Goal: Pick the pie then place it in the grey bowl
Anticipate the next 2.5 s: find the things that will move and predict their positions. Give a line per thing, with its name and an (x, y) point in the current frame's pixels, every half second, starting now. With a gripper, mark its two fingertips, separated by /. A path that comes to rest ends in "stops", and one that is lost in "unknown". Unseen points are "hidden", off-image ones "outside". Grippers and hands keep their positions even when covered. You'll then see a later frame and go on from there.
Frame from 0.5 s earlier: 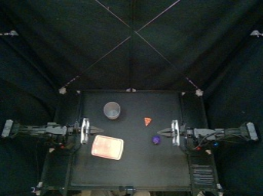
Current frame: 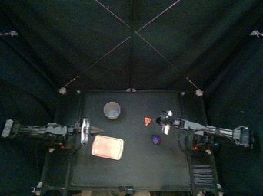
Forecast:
right gripper: (154, 121)/(155, 120) (150, 119)/(152, 115) (148, 123)/(152, 115) (146, 123)/(152, 116) (146, 124)/(152, 118) (146, 125)/(152, 119)

